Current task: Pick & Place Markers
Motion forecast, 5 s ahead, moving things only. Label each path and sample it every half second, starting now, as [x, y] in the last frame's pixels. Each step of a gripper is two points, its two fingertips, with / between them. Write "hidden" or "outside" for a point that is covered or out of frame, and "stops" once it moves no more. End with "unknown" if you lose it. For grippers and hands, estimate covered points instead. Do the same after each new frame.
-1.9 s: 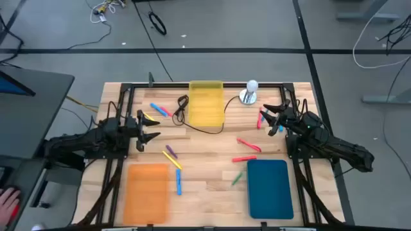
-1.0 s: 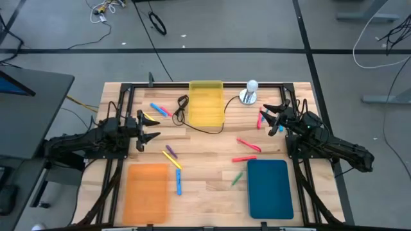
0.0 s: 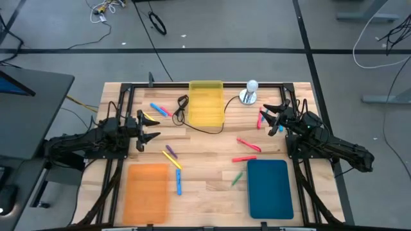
robot's right gripper: [260, 111]/[263, 105] [260, 111]/[263, 105] [260, 111]/[263, 105] [260, 111]/[263, 105] [260, 111]/[263, 105] [260, 110]/[263, 105] [263, 106]/[266, 101] [269, 93]/[273, 88] [274, 85]/[278, 80] [284, 77]/[288, 72] [287, 76]/[291, 71]

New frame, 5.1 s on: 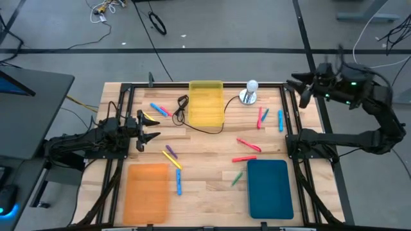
robot's right gripper: [283, 81]/[287, 76] [268, 103]/[271, 98] [262, 115]/[265, 110] [255, 123]/[258, 118] [254, 124]/[258, 117] [251, 132]/[255, 124] [248, 138]/[252, 130] [247, 145]/[251, 137] [246, 147]/[249, 140] [247, 147]/[251, 140] [248, 145]/[248, 144]

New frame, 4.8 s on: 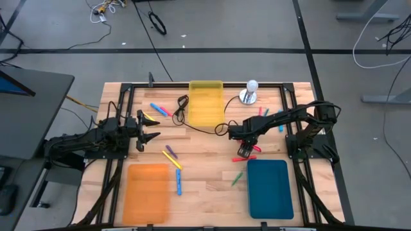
pink pen: [249, 145] [249, 145] [253, 143] [256, 140] [257, 138] [258, 135] [259, 137] [261, 142] [265, 157] [270, 168] [275, 179]
robot's right gripper: [247, 147]/[249, 143] [248, 145]/[248, 145] [252, 144]/[252, 144] [254, 141]/[254, 141] [256, 137]/[257, 137] [257, 136]/[257, 136] [257, 136]/[257, 136] [260, 142]/[260, 142] [264, 157]/[264, 157] [270, 174]/[270, 174] [279, 180]/[280, 180]

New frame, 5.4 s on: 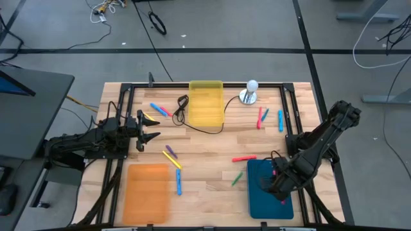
robot's right gripper: [277, 186]/[277, 186] [274, 186]/[274, 186] [273, 183]/[273, 183] [272, 184]/[273, 184] [268, 184]/[276, 183] [271, 182]/[278, 181] [271, 185]/[279, 184] [272, 180]/[280, 179] [265, 167]/[274, 166] [257, 145]/[265, 144] [257, 122]/[265, 122]

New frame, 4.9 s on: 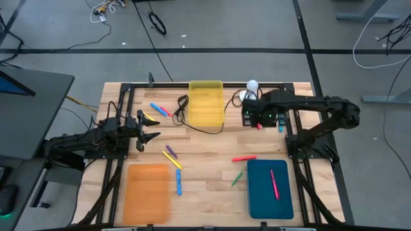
robot's right gripper: [256, 126]/[264, 126] [260, 108]/[267, 108] [261, 104]/[268, 105] [257, 113]/[265, 114] [256, 119]/[263, 120] [254, 124]/[261, 125] [253, 124]/[259, 125] [255, 125]/[256, 125] [253, 129]/[255, 129] [256, 131]/[257, 131] [263, 132]/[264, 132]

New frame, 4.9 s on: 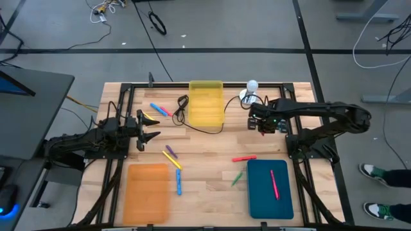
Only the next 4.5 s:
pink pen: [262, 123] [264, 119] [266, 118] [268, 134] [271, 154] [272, 168] [272, 178] [273, 188] [271, 192] [269, 193]
robot's right gripper: [262, 132]/[263, 132] [263, 128]/[265, 128] [266, 126]/[268, 126] [266, 139]/[268, 139] [270, 161]/[272, 160] [274, 180]/[276, 179] [278, 192]/[280, 192] [276, 195]/[278, 195] [272, 199]/[274, 199] [270, 198]/[272, 197]

